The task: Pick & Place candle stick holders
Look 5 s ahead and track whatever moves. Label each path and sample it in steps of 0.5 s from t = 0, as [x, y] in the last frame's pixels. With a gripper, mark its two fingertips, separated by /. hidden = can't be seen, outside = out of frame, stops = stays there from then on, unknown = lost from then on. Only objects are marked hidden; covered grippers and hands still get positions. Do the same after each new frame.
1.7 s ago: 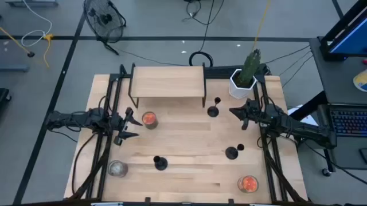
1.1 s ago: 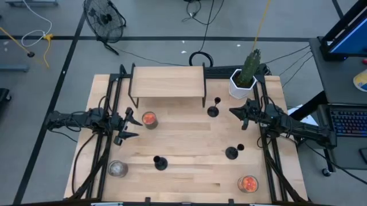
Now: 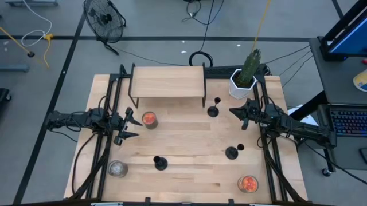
robot's left gripper: [143, 127]/[139, 136] [143, 127]/[139, 136] [142, 110]/[144, 119] [140, 105]/[143, 114] [140, 106]/[142, 114] [140, 111]/[137, 116] [141, 116]/[141, 120] [154, 120]/[155, 124] [145, 125]/[151, 126] [138, 125]/[146, 126] [138, 123]/[146, 124]

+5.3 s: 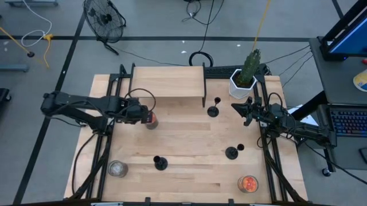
glass jar with orange candle: [150, 120] [150, 120] [150, 120] [150, 120] [152, 120] [153, 123] [154, 124] [161, 119] [169, 114] [173, 112] [173, 111]
robot's left gripper: [138, 120]/[146, 120] [136, 120]/[144, 120] [138, 121]/[146, 120] [141, 120]/[145, 119] [143, 118]/[144, 118] [145, 123]/[145, 123] [149, 119]/[149, 119] [155, 114]/[155, 114] [162, 108]/[162, 108] [165, 107]/[165, 107] [166, 105]/[166, 105]
robot's right gripper: [231, 105]/[231, 105] [231, 105]/[231, 105] [231, 105]/[231, 105] [231, 106]/[231, 105] [231, 106]/[231, 105] [231, 105]/[231, 105] [232, 104]/[232, 104] [232, 103]/[232, 103] [226, 99]/[226, 94] [211, 103]/[210, 94] [198, 110]/[196, 100]

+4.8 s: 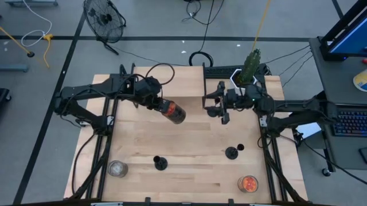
glass jar with orange candle: [173, 112] [174, 110] [174, 110] [174, 110] [174, 110] [174, 110] [175, 109] [177, 108] [181, 108] [186, 108] [188, 109]
robot's left gripper: [166, 106]/[166, 106] [166, 104]/[166, 104] [166, 104]/[166, 104] [166, 104]/[166, 104] [166, 104]/[166, 104] [166, 104]/[166, 104] [167, 103]/[167, 103] [168, 102]/[168, 102] [175, 102]/[175, 102] [180, 103]/[180, 103] [182, 103]/[182, 103]
robot's right gripper: [203, 107]/[202, 97] [195, 111]/[194, 101] [195, 111]/[194, 102] [195, 110]/[194, 102] [195, 111]/[193, 100] [195, 113]/[193, 97] [194, 108]/[194, 93] [192, 110]/[195, 93] [193, 111]/[195, 95] [190, 115]/[191, 100] [185, 118]/[187, 103]

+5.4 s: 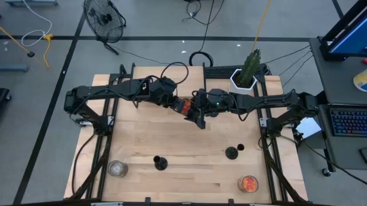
glass jar with orange candle: [188, 108] [188, 108] [189, 108] [189, 107] [189, 101] [190, 82] [189, 69] [186, 67] [188, 64] [190, 64] [191, 65]
robot's left gripper: [182, 103]/[182, 103] [181, 103]/[181, 103] [182, 102]/[182, 102] [182, 101]/[183, 101] [175, 93]/[178, 94] [153, 89]/[157, 91] [146, 96]/[151, 98] [138, 96]/[142, 98] stops
robot's right gripper: [184, 118]/[186, 103] [183, 116]/[185, 102] [183, 115]/[186, 102] [184, 115]/[186, 102] [185, 113]/[188, 100] [181, 78]/[190, 68] [180, 69]/[192, 62] [177, 61]/[191, 57] [182, 60]/[195, 59] [185, 61]/[198, 60] [186, 62]/[198, 60]

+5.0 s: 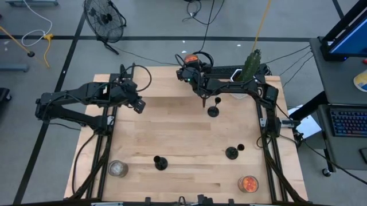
glass jar with orange candle: [191, 65] [192, 65] [190, 67] [190, 68] [190, 69] [190, 72] [189, 72] [189, 72] [190, 72] [192, 73] [193, 73]
robot's left gripper: [139, 94]/[142, 97] [142, 106]/[144, 109] [142, 108]/[144, 111] stops
robot's right gripper: [186, 62]/[198, 60] [186, 63]/[199, 61] [184, 66]/[196, 63] [183, 67]/[196, 63] [182, 68]/[195, 64] [182, 70]/[195, 64] [182, 70]/[195, 64] [181, 71]/[194, 65] [183, 71]/[196, 64] stops

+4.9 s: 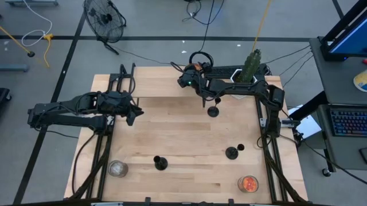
robot's left gripper: [142, 110]/[144, 113] [142, 110]/[144, 113] [142, 110]/[144, 113] [142, 111]/[143, 115] [142, 122]/[143, 125] [131, 144]/[132, 146] [110, 158]/[114, 161] [107, 159]/[110, 162] [109, 158]/[113, 163] [108, 156]/[114, 164] [110, 158]/[115, 166]
robot's right gripper: [185, 69]/[198, 62] [182, 66]/[196, 59] [188, 61]/[202, 52] [209, 79]/[223, 71] [221, 92]/[231, 85] [224, 99]/[231, 92] stops

